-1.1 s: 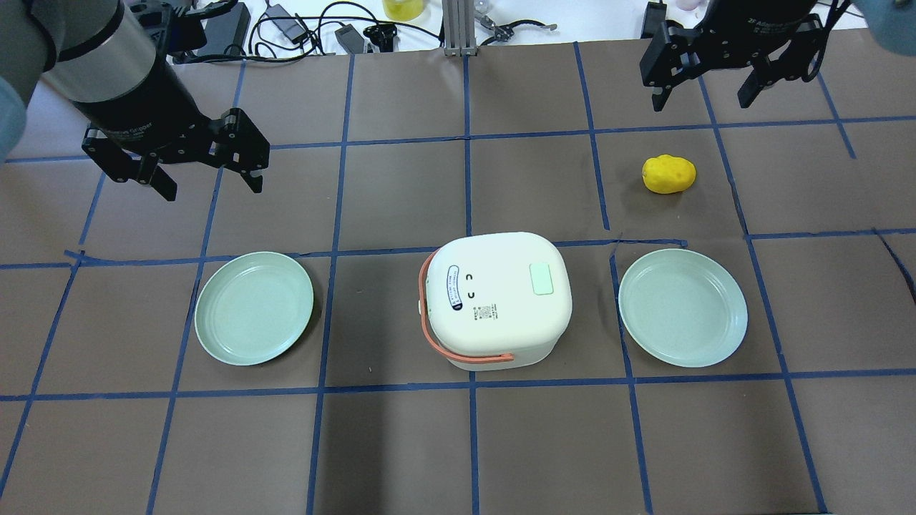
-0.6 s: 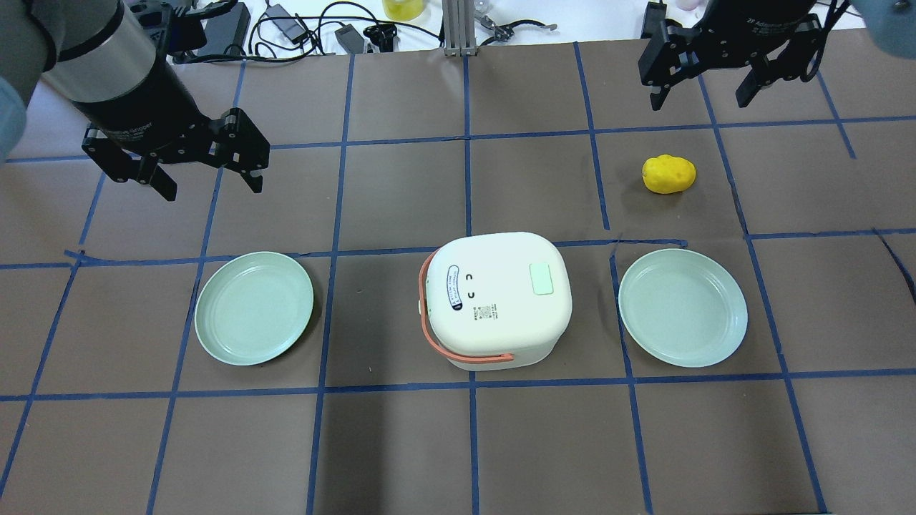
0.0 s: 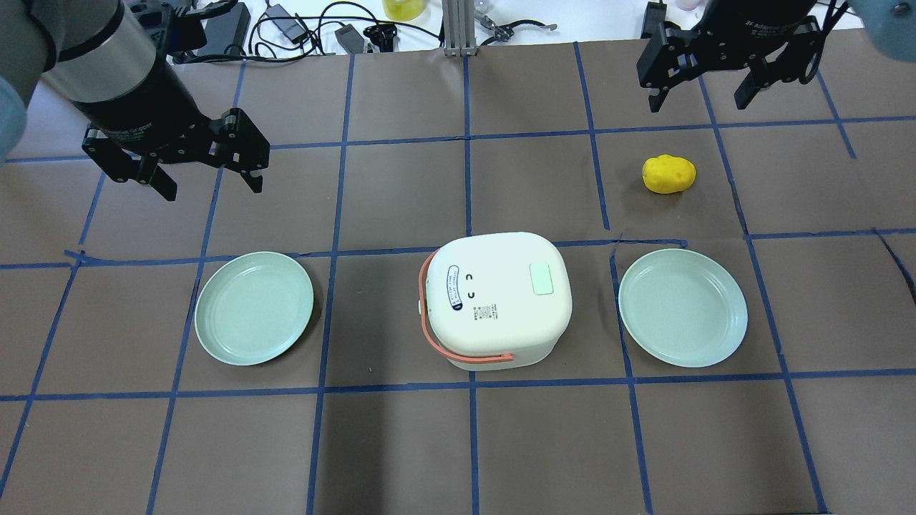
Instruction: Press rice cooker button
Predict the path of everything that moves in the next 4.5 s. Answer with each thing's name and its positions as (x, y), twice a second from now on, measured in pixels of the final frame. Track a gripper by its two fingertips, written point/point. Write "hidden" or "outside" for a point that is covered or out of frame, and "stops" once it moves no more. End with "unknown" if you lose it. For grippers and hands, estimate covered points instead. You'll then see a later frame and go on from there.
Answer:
white rice cooker lid: (498, 293) (498, 293) (498, 293) (498, 293) (498, 293) (498, 293) (498, 291) (491, 281) (432, 269) (434, 269)
robot's right gripper: (656, 106)/(736, 103) (655, 108)/(735, 105) (622, 162)/(670, 160) (573, 238)/(576, 238) (551, 269)/(551, 269) (542, 270)/(542, 270) (541, 268)/(543, 268) (548, 211)/(595, 210) (633, 120)/(711, 119) (675, 89)/(757, 90)

